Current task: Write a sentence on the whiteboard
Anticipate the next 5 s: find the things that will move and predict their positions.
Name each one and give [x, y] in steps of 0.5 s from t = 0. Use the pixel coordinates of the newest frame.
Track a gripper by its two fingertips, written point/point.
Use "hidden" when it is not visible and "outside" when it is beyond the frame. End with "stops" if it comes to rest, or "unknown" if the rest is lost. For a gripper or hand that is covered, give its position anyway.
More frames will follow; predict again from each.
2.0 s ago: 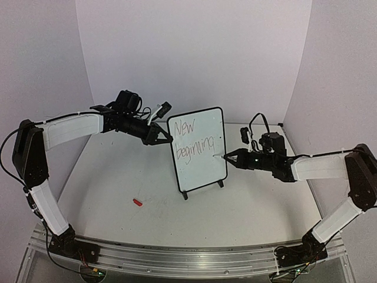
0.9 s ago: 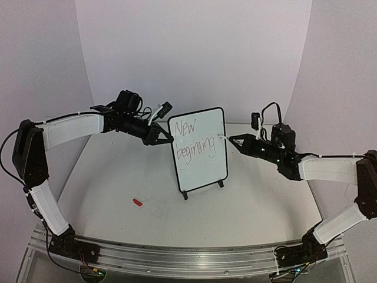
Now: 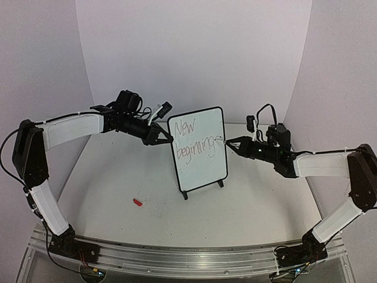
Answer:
white marker pen: [228, 143] [231, 145] [234, 151] [231, 147] [237, 143] [223, 161] [199, 178] [192, 179] [193, 179] [195, 177] [194, 169]
right gripper: [226, 143]/[226, 141] [229, 145]/[229, 143] [231, 152]/[231, 150] [228, 147]/[228, 145] [236, 144]/[236, 142] [221, 162]/[221, 160] [196, 179]/[196, 177] [189, 180]/[189, 178] [191, 179]/[191, 177] [192, 178]/[192, 176] [191, 169]/[191, 168]

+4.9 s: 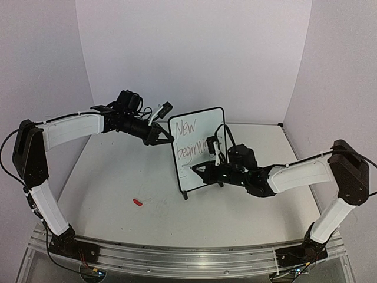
white marker pen: [194, 168] [194, 174] [197, 182] [202, 176] [203, 174] [204, 174] [206, 179] [203, 174] [208, 172] stops
right gripper: [191, 169]/[191, 167] [192, 175]/[192, 173] [194, 183]/[194, 181] [199, 176]/[199, 174] [201, 175]/[201, 174] [202, 175]/[202, 173] [204, 180]/[204, 178] [201, 175]/[201, 173] [205, 173]/[205, 171] [209, 177]/[209, 175] [208, 173]/[208, 172]

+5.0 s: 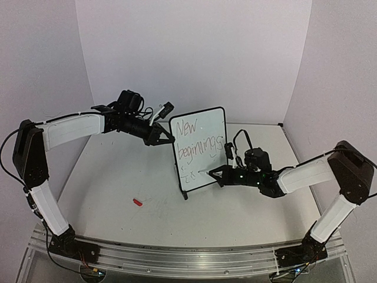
white marker pen: [210, 173] [211, 176] [213, 177] [214, 174] [214, 169] [218, 173] [219, 172] stops
left gripper: [174, 140]/[174, 138] [174, 148]/[174, 146] stops
right gripper: [208, 173]/[208, 172] [209, 177]/[209, 176] [210, 179]/[210, 177] [212, 175]/[212, 173] [212, 171]/[212, 169] [216, 174]/[216, 173] [217, 173]/[217, 171] stops

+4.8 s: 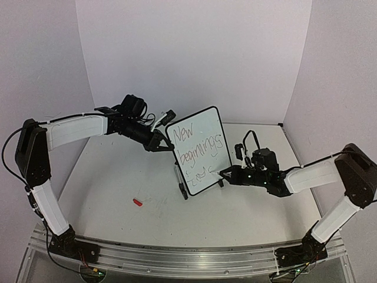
white marker pen: [221, 173] [221, 166] [224, 170] [226, 171] [225, 166] [224, 167] [227, 170] [228, 168] [228, 167] [227, 174] [229, 168]
right gripper: [219, 174]/[219, 172] [219, 167]/[219, 165] [221, 171]/[221, 169] [223, 172]/[223, 170] [223, 166]/[223, 165] [222, 168]/[222, 166] [225, 171]/[225, 169] [225, 169]/[225, 167] [226, 167]/[226, 166] [225, 174]/[225, 173] [227, 169]/[227, 167]

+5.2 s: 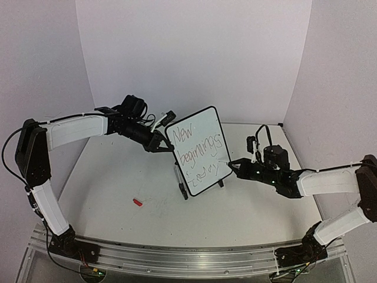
white marker pen: [230, 164] [229, 157] [229, 161] [230, 164] [232, 167] [232, 166] [233, 165] [234, 165] [233, 172] stops
right gripper: [228, 165]/[228, 163] [227, 158]/[227, 156] [227, 161]/[227, 160] [228, 165]/[228, 163] [229, 168]/[229, 166] [230, 167]/[230, 165] [231, 166]/[231, 164] [231, 166]/[231, 164] [231, 172]/[231, 171] stops

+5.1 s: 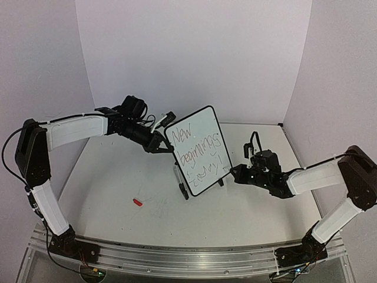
white marker pen: [232, 170] [243, 158] [247, 156] [247, 156] [243, 161] [239, 168] [239, 169] [239, 169] stops
left gripper: [173, 150]/[173, 147] [172, 151]/[172, 149] [165, 155]/[165, 152] [160, 159]/[160, 155] [153, 173]/[153, 170] [145, 191]/[145, 188] [141, 196]/[141, 193] [144, 202]/[147, 198] [155, 201]/[159, 196] [159, 209]/[164, 200] [155, 213]/[162, 198]
right gripper: [230, 171]/[230, 169] [241, 159]/[241, 157] [245, 156]/[245, 154] [245, 156]/[245, 154] [241, 161]/[241, 160] [236, 169]/[236, 167] [236, 170]/[236, 168] [237, 170]/[237, 169] stops

